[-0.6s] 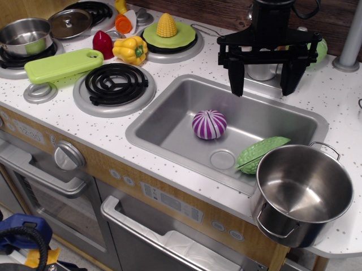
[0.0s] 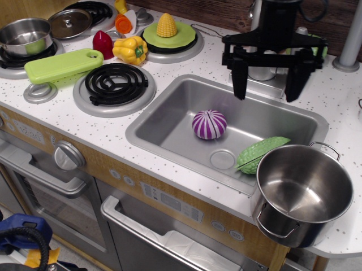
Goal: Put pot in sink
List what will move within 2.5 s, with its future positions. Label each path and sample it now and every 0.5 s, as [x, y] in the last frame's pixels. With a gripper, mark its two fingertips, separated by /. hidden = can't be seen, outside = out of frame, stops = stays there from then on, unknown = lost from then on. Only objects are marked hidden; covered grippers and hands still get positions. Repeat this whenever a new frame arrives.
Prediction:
large steel pot: [302, 195] [302, 195] [302, 195] [289, 184] [268, 143] [251, 110]
black robot gripper: [240, 99]/[290, 102] [239, 141]/[290, 153] [230, 166]/[275, 180] [241, 164]/[260, 169] [224, 124]/[239, 128] [212, 91]/[223, 95]

